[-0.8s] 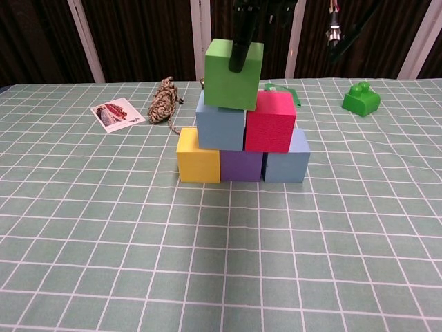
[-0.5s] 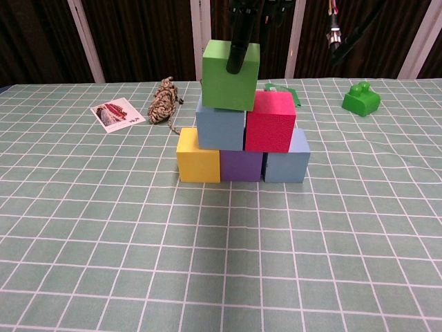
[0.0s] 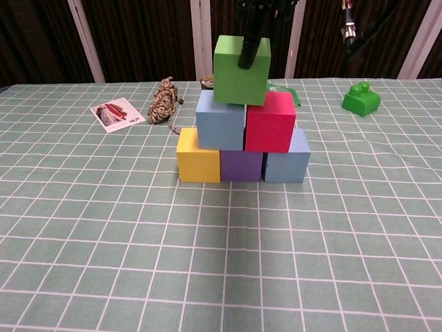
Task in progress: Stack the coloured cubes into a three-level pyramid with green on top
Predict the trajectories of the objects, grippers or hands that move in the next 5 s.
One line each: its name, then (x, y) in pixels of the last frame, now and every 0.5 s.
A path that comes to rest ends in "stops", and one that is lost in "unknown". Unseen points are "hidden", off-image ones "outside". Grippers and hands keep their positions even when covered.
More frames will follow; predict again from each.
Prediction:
green cube: (242, 70) (250, 74) (252, 74) (250, 77) (247, 75) (246, 75) (249, 78) stops
robot's right hand: (253, 52) (260, 57) (263, 57) (258, 62) (259, 60) (257, 57) (259, 61) (258, 61) (258, 60) (257, 64) (251, 46)

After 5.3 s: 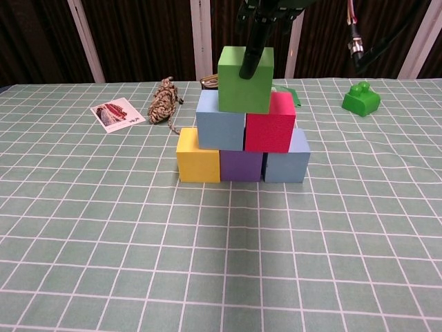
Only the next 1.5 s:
robot's right hand: (249, 47) (252, 43) (357, 14) outside

